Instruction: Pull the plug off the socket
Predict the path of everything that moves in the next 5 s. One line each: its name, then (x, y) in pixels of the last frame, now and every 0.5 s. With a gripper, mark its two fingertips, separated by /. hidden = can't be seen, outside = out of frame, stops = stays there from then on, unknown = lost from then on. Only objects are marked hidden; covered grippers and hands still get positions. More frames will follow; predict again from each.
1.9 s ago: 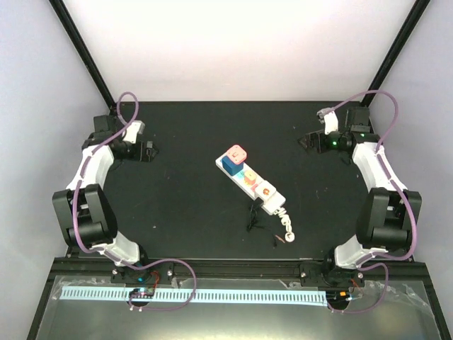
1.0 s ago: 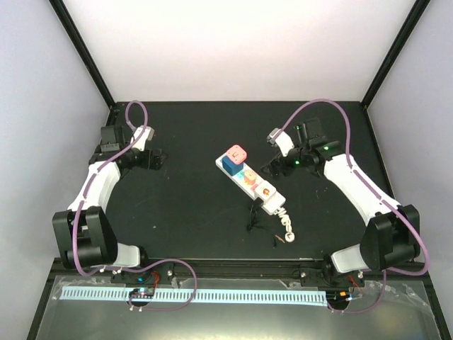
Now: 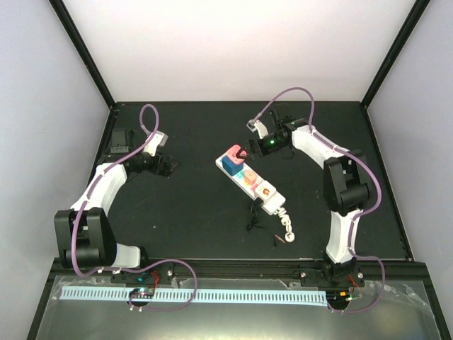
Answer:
pink flat plug: (236, 154) (235, 154) (233, 154) (230, 156) (230, 156) (230, 156) (230, 156) (230, 156) (228, 157) (215, 169) (208, 180)
blue cube adapter: (233, 164) (231, 164) (231, 164) (231, 164) (231, 164) (231, 164) (231, 164) (231, 164) (230, 165) (217, 177) (210, 187)
white power strip: (251, 183) (250, 183) (250, 183) (250, 183) (250, 183) (250, 183) (250, 183) (250, 183) (249, 183) (238, 188) (232, 192)
robot's left gripper: (162, 155)/(180, 163) (162, 155)/(180, 163) (163, 155)/(181, 163) (164, 155)/(181, 164) (168, 150)/(184, 161) (169, 154)/(184, 165) (168, 154)/(184, 166) (166, 154)/(183, 164) (160, 151)/(179, 159) (169, 160)/(182, 175) (185, 176)/(188, 196)
robot's right gripper: (237, 156)/(251, 152) (233, 154)/(243, 153) (229, 156)/(237, 154) (231, 158)/(241, 149) (253, 175)/(268, 161) (258, 191)/(273, 177) (247, 181)/(258, 169) (245, 179)/(252, 172) (247, 180)/(251, 175) (239, 185)/(241, 179) (234, 191)/(233, 185)

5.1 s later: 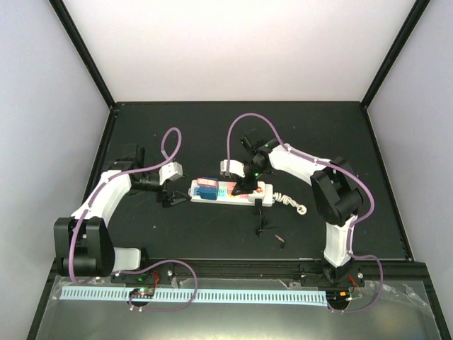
robot's left gripper: (188, 177)/(190, 198) (188, 173)/(191, 195) (197, 177)/(198, 196) (201, 174)/(201, 191) (201, 182)/(200, 202) (203, 182)/(202, 194) (203, 177)/(202, 201) (204, 175)/(204, 193) (206, 178)/(205, 187) (206, 177)/(206, 182) (207, 176)/(207, 180)
robot's right gripper: (233, 195)/(232, 181) (223, 191)/(224, 169) (215, 197)/(218, 173) (211, 198)/(214, 175) (210, 197)/(212, 175) (209, 198)/(211, 176) (210, 199)/(211, 177) (211, 200)/(212, 178) (210, 196)/(214, 173) (209, 194)/(214, 174) (210, 191)/(212, 177)

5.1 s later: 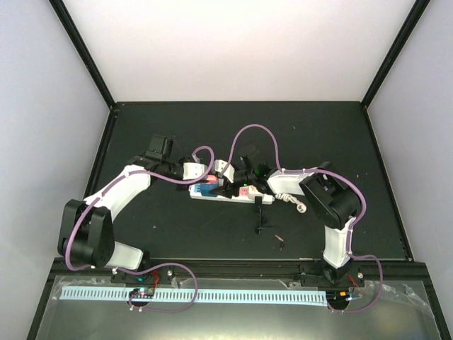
pink flat plug: (208, 180) (207, 181) (206, 176) (206, 177) (204, 175) (204, 174) (207, 175) (212, 168) stops
robot's left gripper: (207, 176)/(207, 181) (206, 178)/(206, 183) (206, 172)/(206, 177) (205, 173)/(205, 178) (202, 172)/(203, 176) (203, 171)/(203, 176) (204, 172)/(204, 176) (204, 164)/(204, 173) (206, 167)/(206, 171) stops
robot's right gripper: (210, 192)/(212, 178) (210, 195)/(211, 181) (210, 196)/(211, 182) (210, 196)/(211, 181) (207, 192)/(208, 172) (211, 185)/(211, 172) (210, 179)/(210, 176) (218, 171)/(218, 168) (219, 172)/(219, 169) (228, 168)/(229, 152) (229, 172)/(233, 154)

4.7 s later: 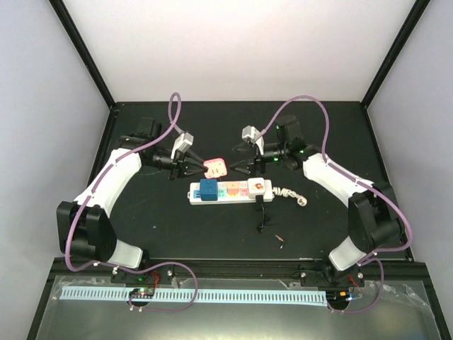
pink flat plug: (215, 168) (215, 167) (215, 164) (216, 164) (216, 164) (216, 166) (216, 167) (217, 168) (207, 157) (172, 142) (158, 144)
robot's left gripper: (207, 166)/(207, 169) (207, 164)/(207, 168) (208, 162)/(207, 165) (208, 162)/(208, 165) (209, 164)/(208, 167) (210, 166)/(210, 169) (210, 166)/(210, 169) (210, 166)/(210, 169) (202, 156)/(204, 158) (167, 143)/(170, 144) (152, 147)/(155, 147)
robot's right gripper: (231, 168)/(233, 150) (222, 173)/(226, 154) (217, 174)/(221, 156) (217, 174)/(221, 157) (218, 176)/(222, 160) (216, 171)/(220, 155) (216, 168)/(221, 151) (214, 162)/(220, 141) (215, 142)/(227, 118) (230, 137)/(242, 117) (233, 152)/(243, 132)

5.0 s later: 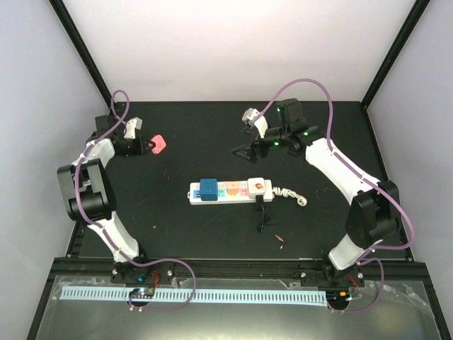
robot's left gripper: (151, 146)/(154, 146) (149, 148)/(152, 147) (145, 139)/(149, 137) (141, 142)/(153, 136) (125, 125)/(144, 122) (131, 117)/(149, 123) (175, 139)/(184, 158) (197, 171)/(198, 194) (204, 174)/(204, 198) (206, 177)/(205, 199) (207, 180)/(206, 197)
robot's right gripper: (233, 152)/(243, 132) (231, 158)/(239, 141) (232, 161)/(239, 143) (232, 162)/(239, 145) (234, 168)/(239, 149) (238, 172)/(241, 150) (235, 191)/(235, 167) (233, 193)/(232, 176) (230, 195)/(230, 184) stops

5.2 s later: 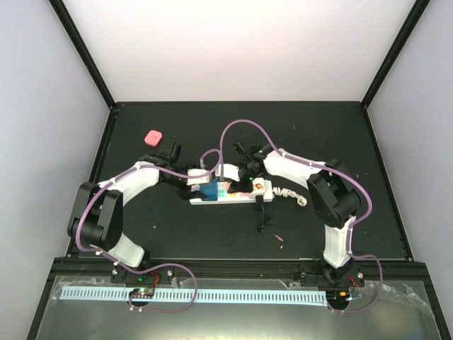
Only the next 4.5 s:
blue cube adapter: (209, 190) (207, 190) (206, 190) (205, 191) (202, 186) (195, 175) (183, 145) (180, 130) stops
robot's left gripper: (207, 181)/(206, 197) (205, 181)/(205, 197) (204, 181)/(204, 197) (203, 181)/(204, 197) (201, 177)/(202, 192) (191, 167)/(194, 183) (177, 140)/(184, 148) (171, 129)/(179, 129) stops

